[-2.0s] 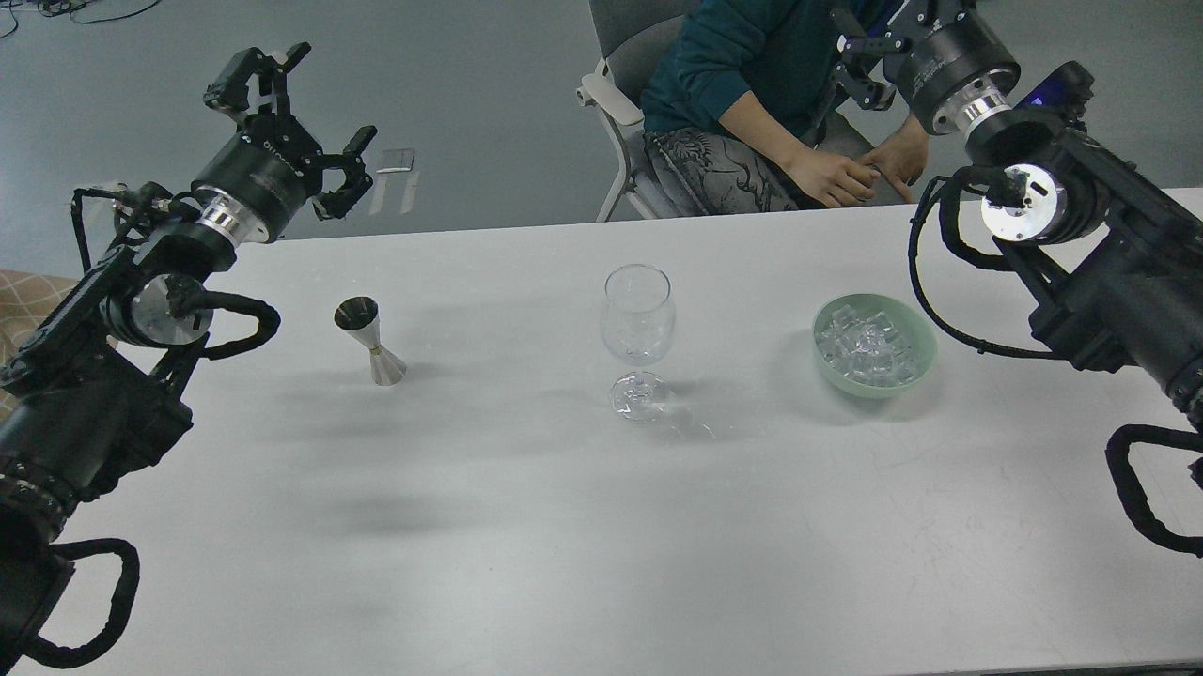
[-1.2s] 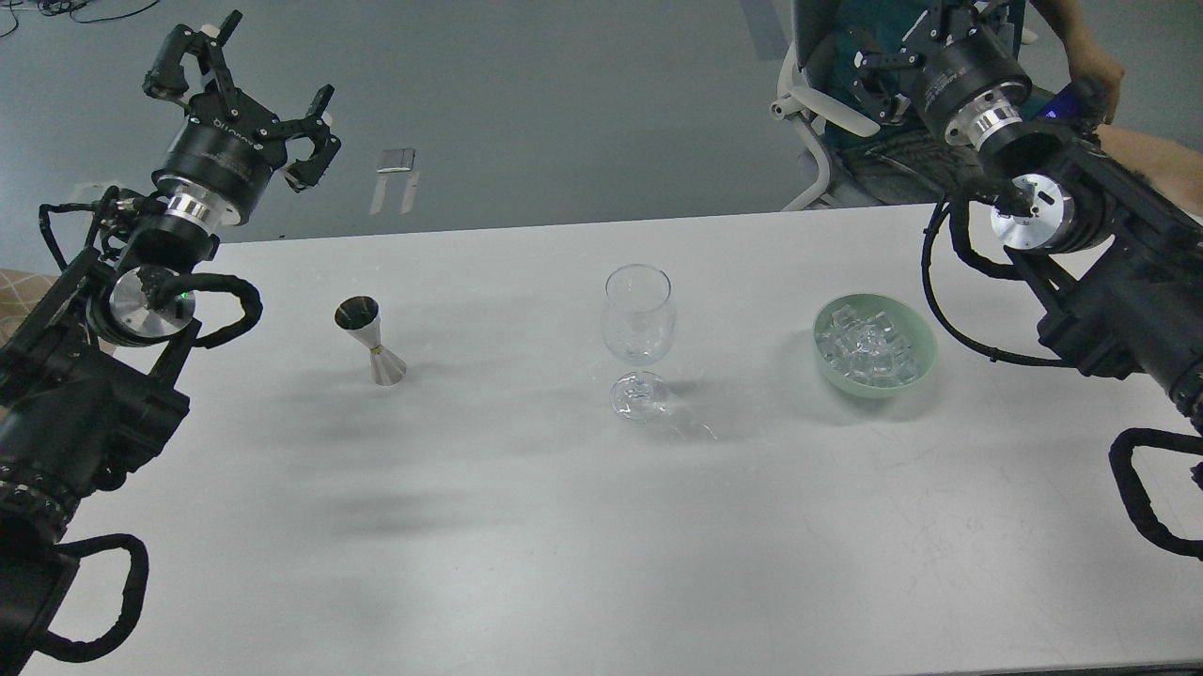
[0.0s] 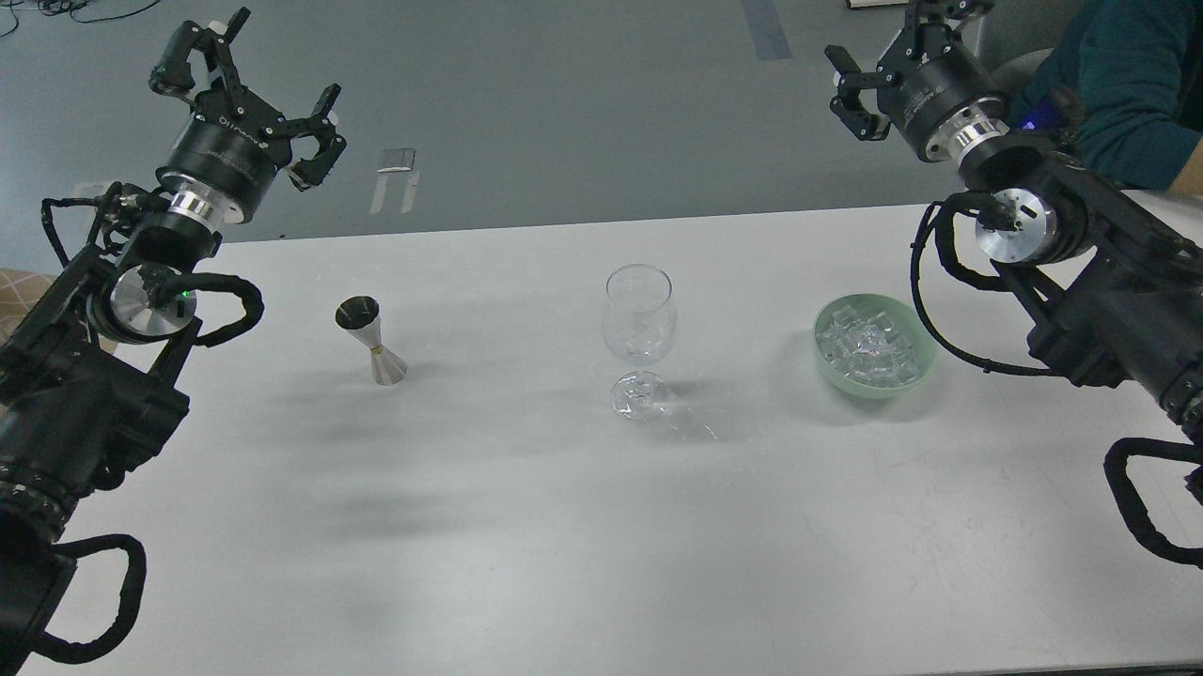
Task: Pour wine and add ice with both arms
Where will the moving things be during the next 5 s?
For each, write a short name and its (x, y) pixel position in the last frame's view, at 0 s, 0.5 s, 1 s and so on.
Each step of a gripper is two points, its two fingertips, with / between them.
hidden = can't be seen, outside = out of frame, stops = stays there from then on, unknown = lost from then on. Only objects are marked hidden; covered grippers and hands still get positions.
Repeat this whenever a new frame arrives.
steel jigger: (370, 340) (370, 340) (370, 340) (370, 340) (370, 340) (370, 340) (370, 340) (370, 340) (378, 329) (384, 295) (392, 235)
robot's left gripper: (242, 14)/(328, 83) (251, 1)/(335, 71) outside/(308, 70) (165, 219)/(264, 264) (281, 353)/(362, 372) (320, 341)/(394, 353) (323, 332)/(395, 345) (346, 318)/(395, 327) (377, 321)/(390, 324) (380, 300)/(380, 300) (366, 212)/(366, 212)
robot's right gripper: outside/(834, 48) outside/(834, 47) outside/(835, 50) outside/(839, 55) outside/(828, 69) stops

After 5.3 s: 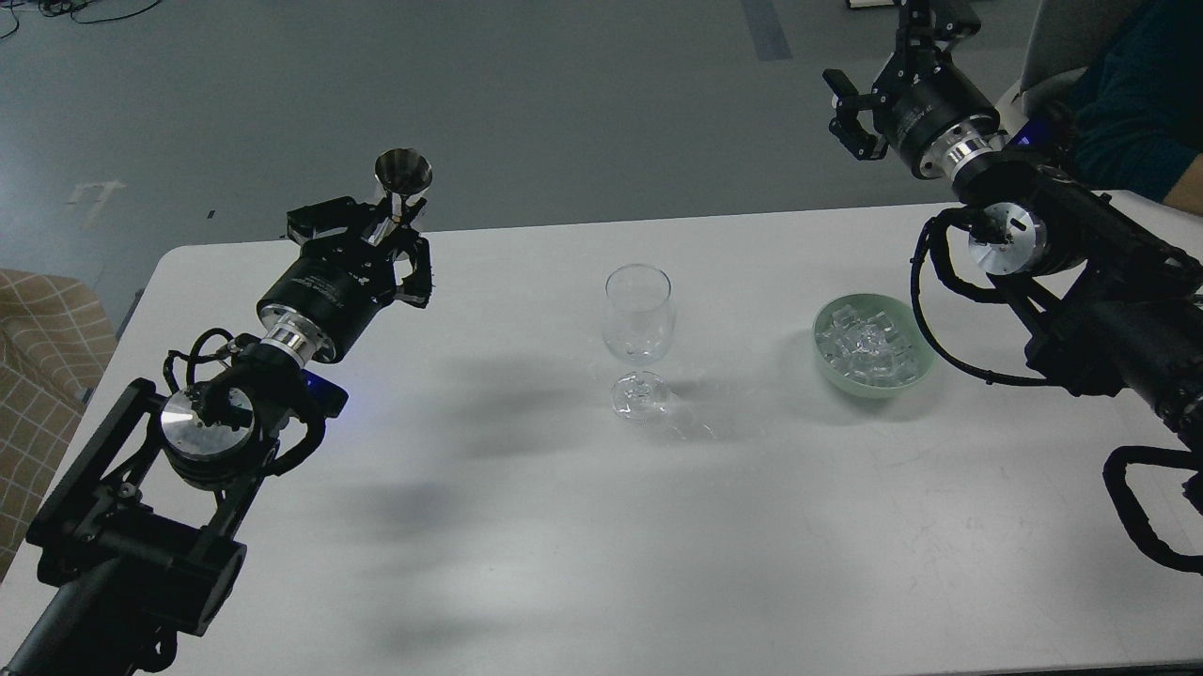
steel jigger: (397, 197) (459, 229) (521, 247) (562, 249) (558, 251) (557, 248) (558, 252) (560, 259) (560, 249) (559, 225) (497, 209)
robot's left gripper: (408, 196)/(408, 196) (497, 243)/(497, 243) (548, 250)/(548, 250) (570, 248)/(570, 248) (556, 245)/(556, 245) (553, 242)/(553, 242) (548, 237)/(548, 237) (548, 241)/(548, 241) (550, 228)/(550, 228) (544, 197)/(544, 197) (502, 179)/(505, 184)
robot's right gripper: outside/(832, 72) outside/(832, 78) (882, 3)/(832, 86) (883, 8)/(833, 91) (884, 9)/(834, 91) (883, 9)/(834, 91) (883, 9)/(833, 91) (883, 10)/(834, 93) (885, 23)/(836, 104) stops

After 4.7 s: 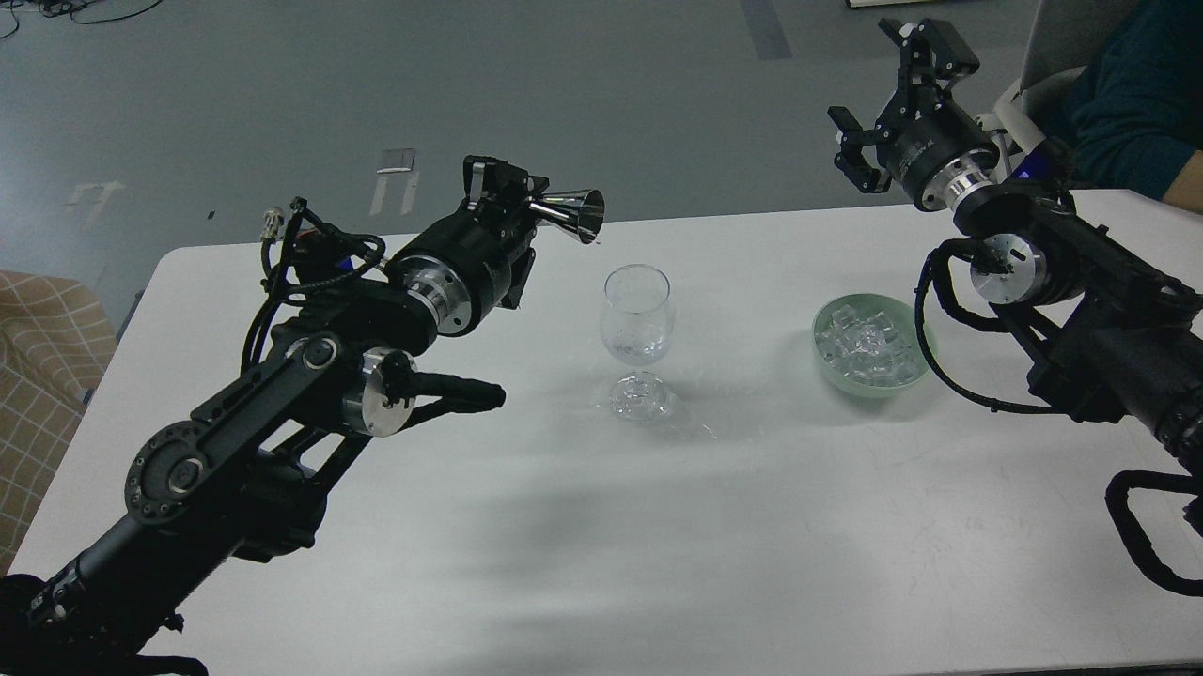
steel jigger: (554, 208) (440, 210) (369, 285) (363, 321) (368, 327) (368, 330) (368, 333) (359, 338) (350, 340) stops
robot's left gripper: (540, 190)/(540, 191) (439, 205)/(448, 214) (365, 276)/(381, 285) (354, 300)/(378, 311) (355, 304)/(382, 318) (354, 306)/(384, 321) (342, 305)/(387, 328) (330, 311)/(397, 349) (277, 355)/(344, 397) (151, 352)/(227, 393) (77, 97)/(171, 163)
robot's right gripper: (885, 29)/(836, 109) (884, 29)/(836, 109) (882, 30)/(835, 110) (882, 31)/(835, 112) (882, 32)/(835, 112) (881, 33)/(835, 113) (881, 33)/(835, 113) (881, 32)/(834, 112) (896, 21)/(848, 103) (929, 82)/(934, 152) (877, 253)/(934, 258)

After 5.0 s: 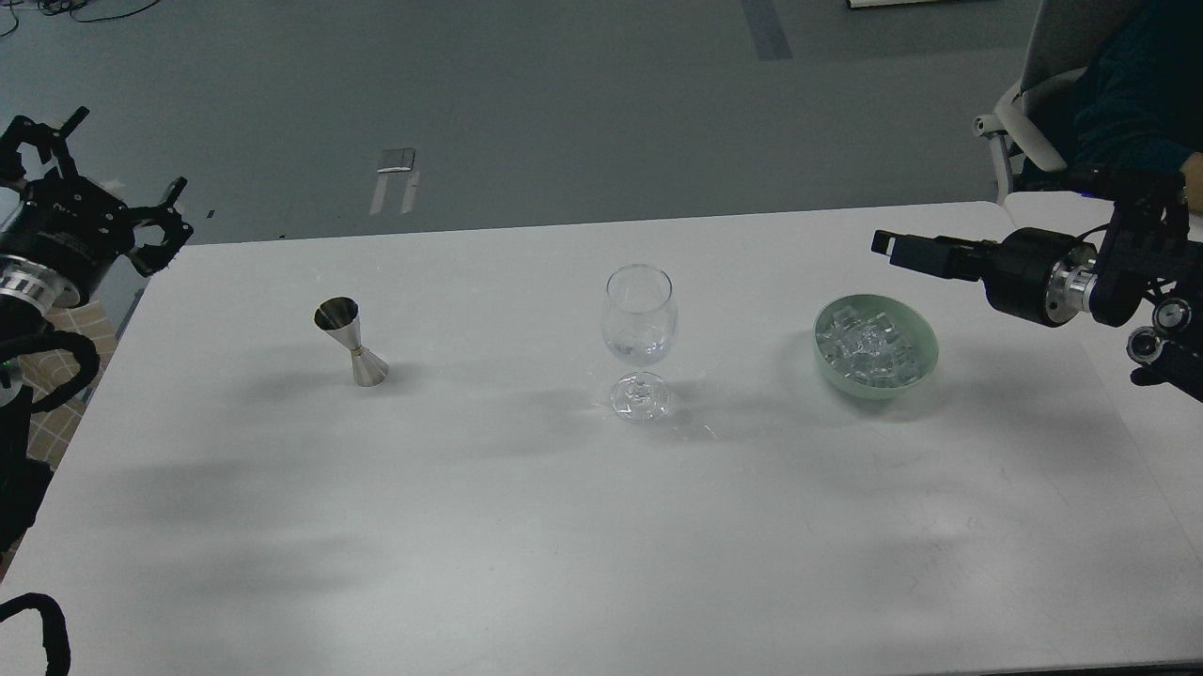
clear ice cube: (848, 346) (848, 346) (848, 346) (848, 346) (862, 342) (901, 219) (808, 235) (703, 265) (621, 302) (639, 347) (639, 347)
robot's left gripper: (80, 105)/(173, 170) (86, 34)/(183, 107) (88, 31)/(185, 104) (88, 31)/(185, 104) (88, 31)/(185, 105) (87, 29)/(185, 103) (99, 14)/(195, 90) (107, 14)/(202, 90) (108, 16)/(203, 92) (104, 13)/(200, 89) (149, 23)/(232, 102)
robot's right gripper: (877, 249)/(934, 254) (855, 312)/(896, 310) (856, 333)/(892, 330) (846, 342)/(877, 340) (865, 337)/(869, 337) (901, 236)/(903, 236) (718, 127)/(720, 126) (627, 254)/(629, 253) (609, 283)/(635, 260) (611, 264)/(654, 231) outside

